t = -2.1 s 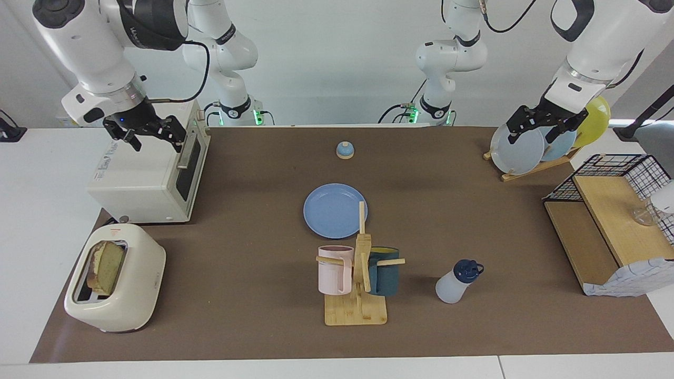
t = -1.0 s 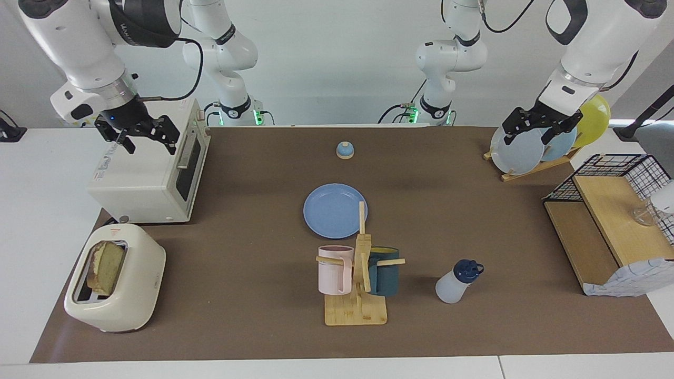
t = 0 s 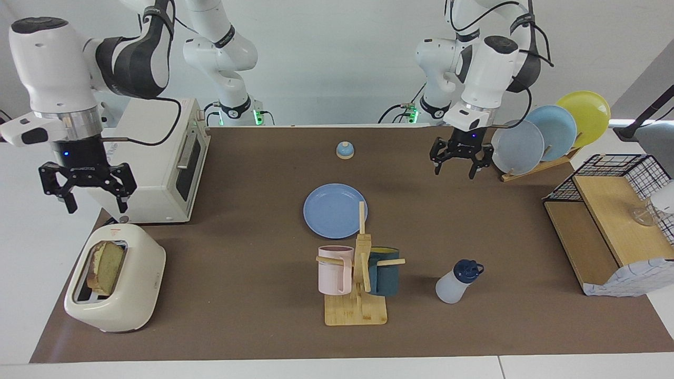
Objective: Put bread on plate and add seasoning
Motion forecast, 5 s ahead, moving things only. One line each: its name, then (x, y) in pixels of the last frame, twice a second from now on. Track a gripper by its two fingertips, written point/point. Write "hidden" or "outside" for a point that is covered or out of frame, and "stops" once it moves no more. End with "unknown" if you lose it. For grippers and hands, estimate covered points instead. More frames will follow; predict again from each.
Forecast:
slice of bread: (105, 270) (105, 270) (104, 264) (105, 238) (163, 199) (256, 205) (330, 197) (344, 199) (342, 203) (337, 205) (334, 206)
robot's left gripper: (439, 174)/(470, 177) (420, 205)/(449, 209) (415, 219)/(444, 224) (420, 233)/(448, 236) (423, 254)/(453, 252) (433, 271)/(464, 268) (438, 279)/(470, 275) (443, 284)/(475, 280) (441, 287)/(473, 284) stops
robot's right gripper: (75, 212)/(122, 212) (74, 248)/(116, 250) (90, 256)/(109, 257) (93, 218)/(97, 218) (151, 179)/(155, 179) (248, 187)/(251, 187) (322, 182)/(324, 181) (340, 185)/(342, 185) (336, 189)/(339, 188) (327, 191)/(329, 191) (316, 194)/(323, 193)

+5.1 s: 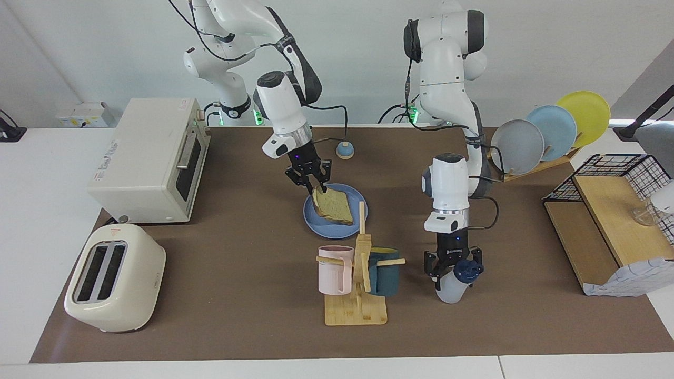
seasoning bottle with blue cap: (457, 282) (459, 284) (452, 241) (433, 187) (411, 152) (400, 142) stops
robot's left gripper: (440, 289)/(469, 286) (447, 294)/(466, 292) (442, 262)/(460, 264) (427, 185)/(441, 195) (407, 146)/(413, 159) (400, 142)/(405, 155) stops
robot's right gripper: (314, 194)/(325, 192) (302, 192)/(330, 189) (296, 194)/(324, 191) (294, 174)/(326, 171) (296, 153)/(327, 151) (327, 132)/(350, 129) (361, 120)/(377, 118) (373, 125)/(384, 123) stops

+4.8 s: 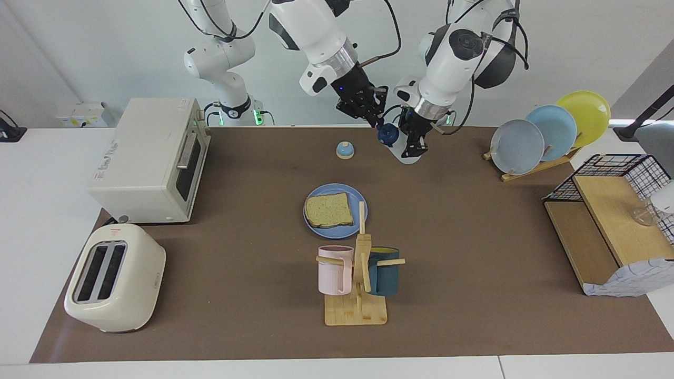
seasoning bottle with blue cap: (400, 143) (400, 144) (400, 144) (400, 144) (402, 147) (392, 164) (382, 176) (383, 179) (387, 182) (383, 182) (377, 178)
robot's left gripper: (400, 144)/(405, 157) (400, 144)/(405, 157) (400, 144)/(405, 157) (400, 144)/(405, 157) (404, 148)/(410, 160) (393, 166)/(398, 177) (389, 174)/(392, 185) (392, 177)/(394, 188) (398, 177)/(400, 187) (397, 175)/(397, 184) (390, 174)/(387, 183)
robot's right gripper: (376, 126)/(382, 124) (378, 125)/(379, 125) (376, 127)/(377, 127) (364, 133)/(375, 132) (255, 167)/(288, 165) (163, 155)/(201, 157) (140, 151)/(178, 152) (139, 147)/(177, 148) stops

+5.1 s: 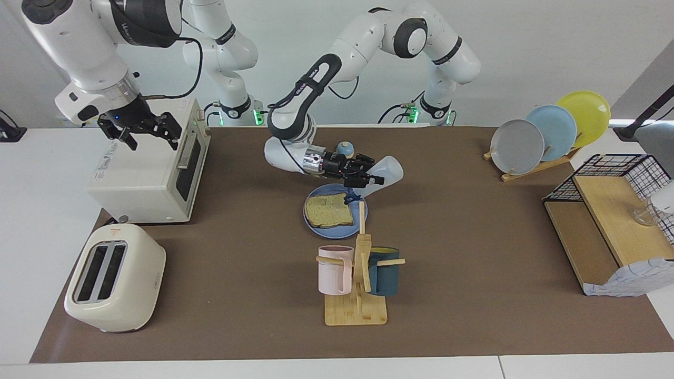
seasoning bottle with blue cap: (376, 178) (383, 192) (391, 201) (388, 201) (394, 206) (378, 196) (399, 184) (424, 200) (443, 227) (451, 252) (453, 268)
robot's left gripper: (388, 173)/(385, 182) (401, 195)/(396, 205) (392, 193)/(387, 202) (385, 188)/(379, 197) (408, 204)/(404, 214) (386, 192)/(381, 202) (412, 180)/(414, 190) (432, 193)/(446, 201) (433, 235)/(452, 239) (439, 259)/(456, 260) (443, 280)/(460, 281)

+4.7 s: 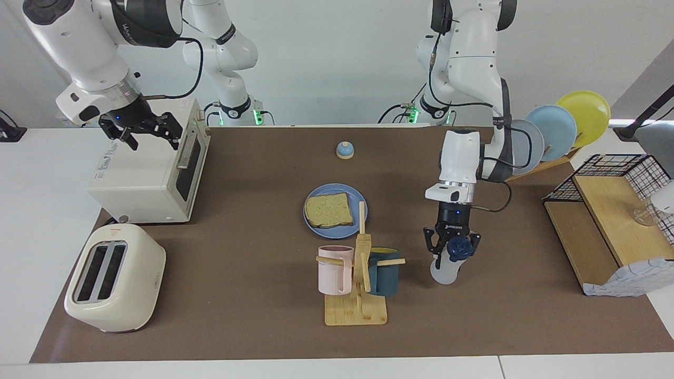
seasoning bottle with blue cap: (451, 261) (454, 272) (455, 277) stops
robot's left gripper: (440, 268)/(458, 270) (444, 283)/(461, 284) (443, 284)/(464, 285) (442, 279)/(474, 281) (424, 247)/(455, 250) (407, 215)/(440, 218) (431, 185)/(467, 186) (485, 166)/(523, 168) (503, 153)/(540, 155) (514, 144)/(552, 145) (515, 139)/(553, 139)

